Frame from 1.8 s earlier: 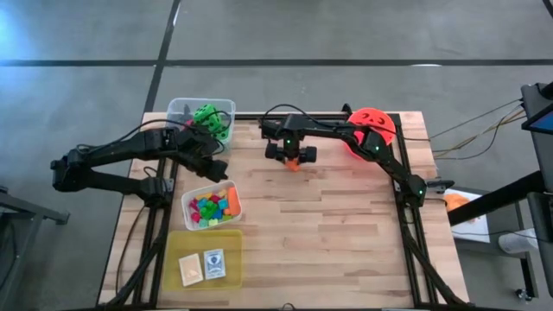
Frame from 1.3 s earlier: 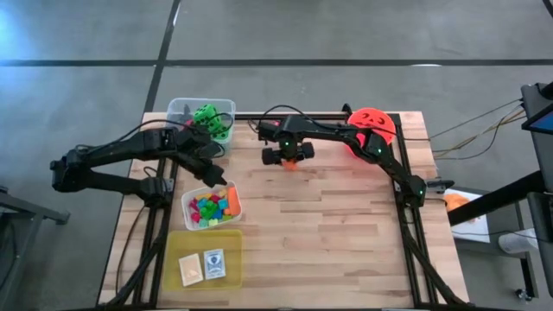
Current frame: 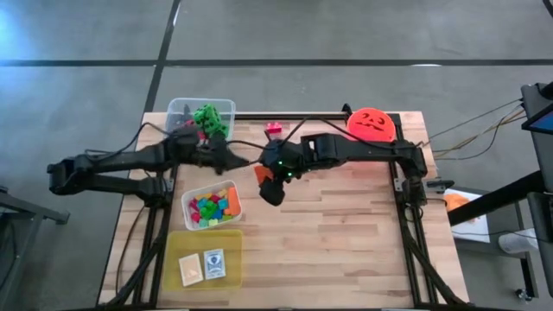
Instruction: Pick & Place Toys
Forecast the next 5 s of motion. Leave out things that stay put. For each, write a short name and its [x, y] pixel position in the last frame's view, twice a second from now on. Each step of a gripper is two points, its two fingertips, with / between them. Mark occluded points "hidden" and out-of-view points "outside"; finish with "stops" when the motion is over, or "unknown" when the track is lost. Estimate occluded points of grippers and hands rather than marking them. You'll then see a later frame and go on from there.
orange toy block: [263, 174] [271, 167] [274, 159] [272, 157] [268, 155] [263, 157] [242, 173] [213, 197] [211, 207] [215, 211] [219, 214]
robot's left gripper: [249, 166]/[249, 166] [255, 146]/[254, 144] [263, 156]/[266, 155] [260, 152]/[266, 154] [263, 150]/[267, 149] [265, 152]/[266, 152] [247, 165]/[247, 165] [208, 187]/[208, 187] [213, 204]/[213, 204] [212, 208]/[212, 208] [209, 208]/[215, 210]
robot's right gripper: [260, 185]/[265, 175] [268, 179]/[273, 168] [270, 171]/[277, 161] [266, 168]/[273, 158] [261, 168]/[268, 159] [257, 169]/[266, 157] [254, 173]/[267, 156] [260, 166]/[274, 150] stops

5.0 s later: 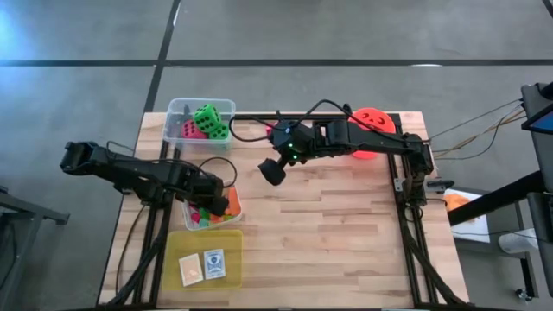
pink toy block: [274, 128] [274, 128] [274, 128] [274, 128] [275, 129] [283, 136] [286, 139] [287, 140] [288, 139] [287, 139] [293, 146]
robot's left gripper: [209, 208]/[215, 210] [208, 210]/[222, 216] [211, 209]/[226, 215] [211, 211]/[226, 216] [214, 211]/[228, 217] [214, 212]/[229, 217] [214, 211]/[229, 217] [223, 213]/[236, 217] [223, 214]/[236, 218] stops
robot's right gripper: [260, 167]/[274, 150] [265, 142]/[278, 127] [268, 124]/[284, 121] [255, 118]/[270, 123] [260, 118]/[276, 125] [269, 131]/[286, 136] [274, 144]/[292, 143] [274, 139]/[292, 141] [274, 144]/[292, 145] [270, 133]/[288, 138] [277, 143]/[295, 146]

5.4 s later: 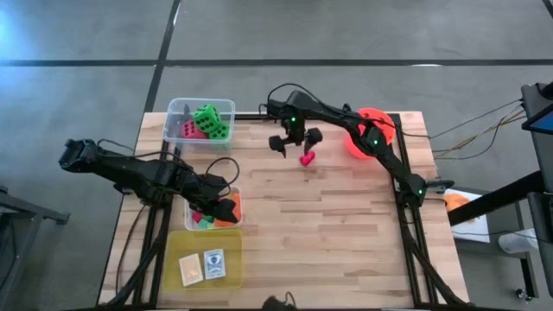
pink toy block: [307, 158] [308, 158] [308, 158] [308, 157] [308, 157] [308, 158] [308, 159] [298, 160] [284, 161] [265, 160] [257, 159]
robot's left gripper: [223, 218]/[236, 222] [224, 217]/[236, 222] [223, 217]/[236, 222] [223, 218]/[235, 223] [223, 218]/[235, 223] [223, 218]/[235, 223] [223, 218]/[235, 223] [230, 215]/[241, 221] [251, 190]/[259, 196] [257, 166]/[263, 178] [259, 157]/[262, 171]
robot's right gripper: [286, 158]/[305, 155] [298, 163]/[301, 146] [310, 162]/[309, 144] [306, 160]/[304, 141] [309, 166]/[306, 148] [309, 168]/[306, 151] [307, 163]/[306, 159] [300, 164]/[300, 163] [277, 155]/[277, 155] [262, 157]/[262, 157] [252, 156]/[252, 156]

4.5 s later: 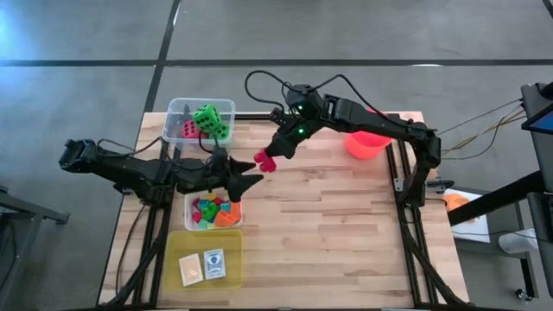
pink toy block: [265, 160] [257, 159] [249, 158] [246, 159] [245, 162] [240, 169] [221, 190] [209, 205] [208, 210] [205, 212] [203, 212]
robot's left gripper: [257, 166]/[263, 178] [259, 157]/[262, 171] [261, 158]/[262, 169] [262, 163]/[262, 167] [261, 168]/[260, 172] [258, 177]/[257, 179] [239, 198]/[240, 199] [200, 208]/[205, 210] [211, 213]/[216, 215] [211, 216]/[216, 218] [204, 216]/[209, 217]
robot's right gripper: [262, 157]/[262, 157] [252, 156]/[252, 156] [244, 155]/[244, 155] [242, 154]/[242, 154] [243, 157]/[243, 155] [248, 165]/[249, 159] [260, 173]/[263, 165] [290, 187]/[297, 174] [301, 187]/[308, 173] [304, 183]/[311, 169] [304, 183]/[311, 169]

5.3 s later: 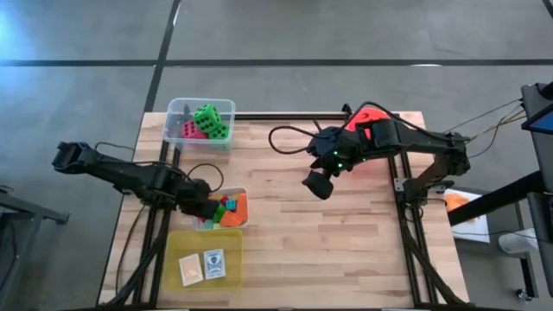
robot's left gripper: [203, 217]/[208, 218] [199, 216]/[213, 220] [197, 214]/[212, 219] [197, 196]/[208, 207] [203, 162]/[209, 178] [210, 167]/[209, 185] [205, 171]/[202, 188] [216, 180]/[213, 196] [220, 190]/[213, 208] stops
robot's right gripper: [304, 183]/[311, 169] [304, 183]/[311, 168] [307, 183]/[314, 168] [315, 179]/[319, 162] [337, 165]/[341, 147] [347, 182]/[343, 165] [363, 177]/[360, 162] [362, 186]/[356, 172] [363, 198]/[354, 184] [352, 208]/[346, 192] [351, 208]/[345, 192]

